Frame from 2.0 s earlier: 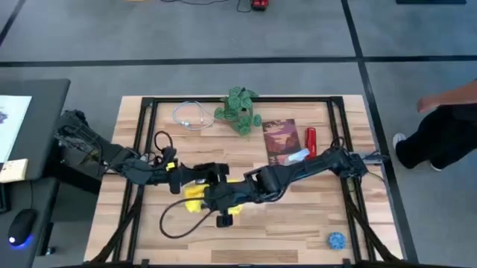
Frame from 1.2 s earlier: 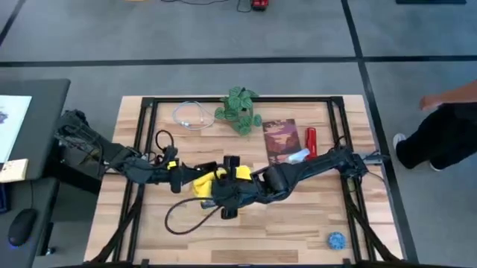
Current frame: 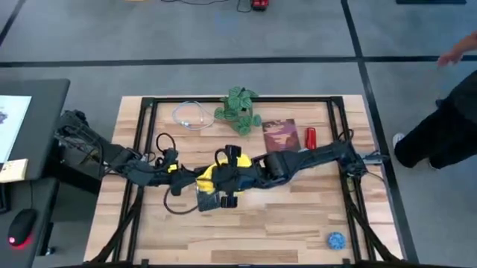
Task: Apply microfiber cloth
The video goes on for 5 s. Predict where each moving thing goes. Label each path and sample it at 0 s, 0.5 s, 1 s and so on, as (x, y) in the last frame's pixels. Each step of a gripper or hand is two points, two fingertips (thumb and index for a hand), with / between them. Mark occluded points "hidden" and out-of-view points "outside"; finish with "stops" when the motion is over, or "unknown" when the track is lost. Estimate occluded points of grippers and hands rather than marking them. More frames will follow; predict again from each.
black smartphone: (207, 190) (207, 188) (208, 182) (206, 184) (206, 181) (194, 176) (189, 175) (187, 182) (186, 211) (194, 211) (191, 214)
yellow microfiber cloth: (224, 175) (221, 199) (227, 211) (211, 189) (227, 223) (216, 228) (219, 223) (222, 221) stops
left gripper: (206, 175)/(206, 179) (207, 175)/(206, 179) (208, 171)/(207, 175) (206, 172)/(206, 176) (205, 169)/(204, 173) (193, 165)/(192, 168) (189, 163)/(188, 167) (187, 169)/(186, 173) (186, 194)/(185, 198) (196, 194)/(194, 198) (198, 194)/(195, 199)
right gripper: (213, 175)/(213, 179) (214, 196)/(214, 200) (221, 205)/(221, 209) (204, 188)/(204, 192) (216, 218)/(217, 222) (207, 223)/(208, 226) (209, 217)/(209, 222) (211, 196)/(216, 209) (199, 180)/(210, 192) (192, 192)/(198, 203) (195, 194)/(198, 199)
human hand: (449, 63)/(438, 65) (453, 66)/(443, 68) (446, 72)/(432, 74) (443, 72)/(430, 74) (437, 77)/(426, 80) (454, 21)/(441, 25) (428, 25)/(416, 32) outside outside outside (399, 14)/(402, 19)

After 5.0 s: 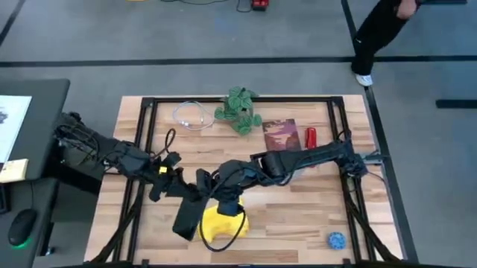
black smartphone: (191, 214) (214, 195) (227, 182) (231, 177) (229, 175) (220, 168) (207, 158) (194, 147) (194, 147) (194, 148) (196, 151)
yellow microfiber cloth: (222, 220) (222, 220) (222, 220) (222, 220) (222, 220) (222, 220) (222, 220) (222, 220) (225, 201) (225, 203) (227, 198)
left gripper: (198, 194)/(195, 199) (204, 182)/(202, 188) (217, 175)/(216, 184) (227, 175)/(227, 183) (223, 176)/(226, 180) (216, 172)/(217, 175) (205, 166)/(206, 169) (195, 159)/(194, 163) (194, 159)/(194, 163) (194, 160)/(193, 164) (197, 163)/(196, 167)
right gripper: (195, 194)/(198, 199) (220, 185)/(223, 188) (233, 176)/(236, 179) (235, 171)/(239, 174) (237, 156)/(245, 163) (237, 148)/(246, 158) (230, 183)/(237, 189) (224, 217)/(227, 220) (229, 187)/(233, 192) (229, 179)/(237, 189) (224, 194)/(227, 197)
human hand: (399, 14)/(402, 19) (404, 35)/(409, 40) (436, 64)/(441, 70) (465, 85)/(471, 92) outside outside outside outside outside outside outside

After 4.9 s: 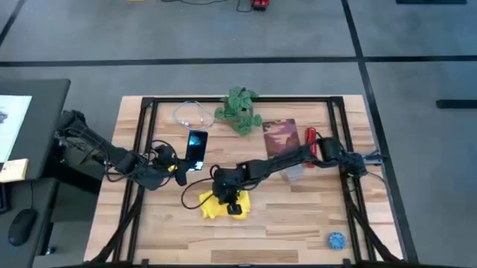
black smartphone: (196, 150) (197, 153) (197, 153) (198, 153) (198, 153) (198, 153) (198, 153) (199, 153) (201, 154) (212, 158) (222, 160)
yellow microfiber cloth: (225, 203) (230, 184) (230, 177) stops
clear spray bottle: (294, 165) (294, 165) (294, 165) (294, 165) (294, 167) (284, 196) (274, 198) (264, 197) (258, 198) stops
left gripper: (196, 162)/(195, 166) (198, 164)/(197, 167) (198, 164)/(197, 167) (199, 164)/(198, 167) (199, 164)/(198, 167) (199, 164)/(198, 167) (199, 164)/(198, 167) (199, 164)/(199, 168) (201, 165)/(200, 168) (210, 169)/(210, 172) (220, 170)/(219, 174)
right gripper: (223, 198)/(226, 202) (228, 174)/(232, 182) (248, 156)/(254, 169) (292, 149)/(298, 164) (292, 152)/(296, 161) (277, 179)/(282, 186) (266, 183)/(272, 190) (257, 178)/(265, 194) (263, 179)/(271, 201) (260, 181)/(270, 202) (253, 181)/(266, 201)

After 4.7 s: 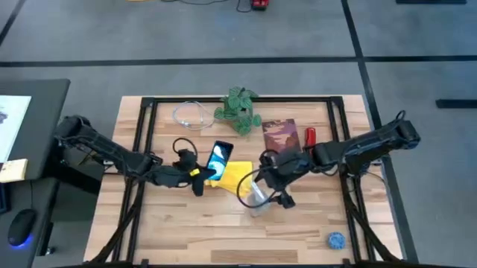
black smartphone: (218, 161) (225, 160) (232, 159) (236, 158) (236, 159) (234, 161) (232, 163) (232, 166) (229, 168) (222, 167) (222, 167)
clear spray bottle: (258, 199) (258, 200) (257, 200) (257, 200) (255, 200) (255, 199) (256, 200) (260, 198) (270, 192) (297, 174) (299, 172)
left gripper: (216, 171)/(215, 174) (222, 170)/(222, 173) (229, 168)/(228, 172) (233, 167)/(232, 171) (232, 169)/(231, 172) (229, 172)/(229, 175) (228, 174)/(227, 178) (226, 176)/(226, 180) (223, 178)/(224, 181) (217, 176)/(219, 179) (217, 176)/(219, 179)
right gripper: (253, 181)/(266, 201) (253, 181)/(265, 201) (253, 182)/(264, 202) (254, 185)/(263, 201) (255, 187)/(263, 200) (256, 186)/(262, 200) (259, 186)/(261, 200) (261, 185)/(264, 196) (269, 180)/(272, 188) (293, 161)/(297, 170) (300, 150)/(304, 164)

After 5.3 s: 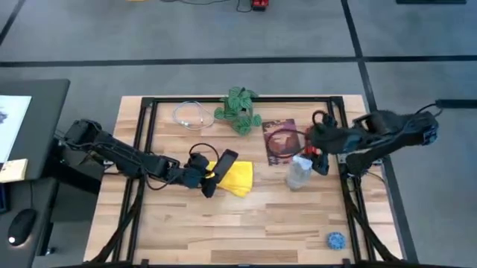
black smartphone: (223, 167) (224, 167) (223, 161) (197, 155) (189, 158) (190, 160) (197, 160) (204, 160) (209, 159) stops
yellow microfiber cloth: (230, 177) (230, 178) (229, 179) (227, 180) (227, 180) (226, 179) (222, 172) (217, 165) (212, 161) (220, 146) (210, 161)
left gripper: (217, 176)/(219, 179) (218, 170)/(221, 173) (218, 167)/(220, 170) (195, 164)/(196, 168) (187, 166)/(189, 170) (189, 169)/(190, 172) (196, 170)/(196, 174) (203, 172)/(203, 176) (208, 173)/(207, 177) (208, 168)/(207, 172) (207, 168)/(206, 172)
right gripper: (306, 140)/(309, 158) (280, 127)/(274, 152) (259, 141)/(255, 159) (224, 169)/(230, 186) (215, 175)/(220, 185) (215, 176)/(216, 180) (212, 169)/(213, 173) (209, 162)/(209, 165) (206, 158)/(206, 162) (213, 143)/(212, 147) (206, 158)/(206, 162)

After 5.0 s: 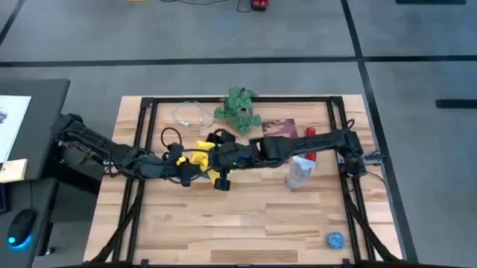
yellow microfiber cloth: (210, 161) (216, 155) (221, 149) (224, 148) (215, 165) (217, 147) (218, 148) (232, 141) (232, 151) (217, 159) (227, 145)
right gripper: (206, 158)/(206, 162) (211, 152)/(210, 156) (215, 146)/(214, 150) (217, 144)/(216, 148) (211, 160)/(210, 164) (212, 139)/(211, 143) (212, 140)/(212, 144) (228, 132)/(227, 136) (227, 142)/(227, 146) (213, 153)/(213, 156) (221, 141)/(221, 144)

